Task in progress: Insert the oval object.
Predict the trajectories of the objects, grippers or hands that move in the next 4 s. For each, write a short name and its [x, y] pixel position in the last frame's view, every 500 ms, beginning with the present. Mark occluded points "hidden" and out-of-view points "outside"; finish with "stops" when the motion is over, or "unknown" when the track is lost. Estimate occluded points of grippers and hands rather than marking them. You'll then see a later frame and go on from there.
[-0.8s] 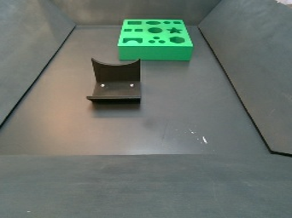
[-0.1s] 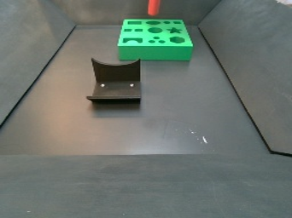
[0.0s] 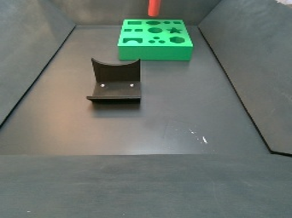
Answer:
red oval peg: [154, 8] [159, 8] [161, 8] [155, 7] [156, 9] [156, 10] [155, 12] [153, 12] [151, 13]

